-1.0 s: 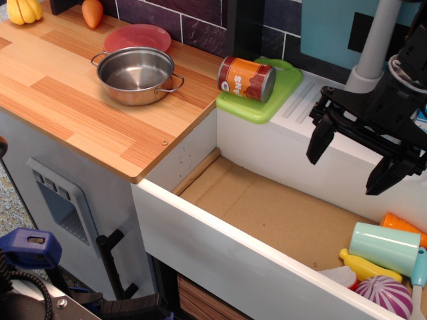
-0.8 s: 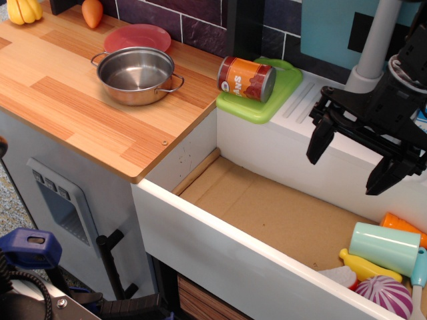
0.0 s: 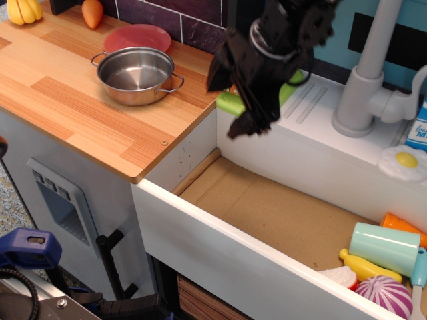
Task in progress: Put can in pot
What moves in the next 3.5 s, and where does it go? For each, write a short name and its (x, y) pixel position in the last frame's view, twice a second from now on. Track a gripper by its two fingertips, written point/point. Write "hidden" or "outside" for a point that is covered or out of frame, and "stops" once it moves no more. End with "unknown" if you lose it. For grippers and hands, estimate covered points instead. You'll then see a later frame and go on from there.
orange beans can: (246, 79) (246, 79) (246, 79) (246, 78) (246, 78) (206, 37) (148, 25) (147, 62)
black robot gripper: (209, 91)/(230, 137) (227, 61)/(220, 94) (234, 56)/(218, 87) (246, 69)/(235, 98) (247, 75)/(240, 102) (208, 37)/(198, 62) (151, 27)/(139, 51) (153, 53)/(140, 76)

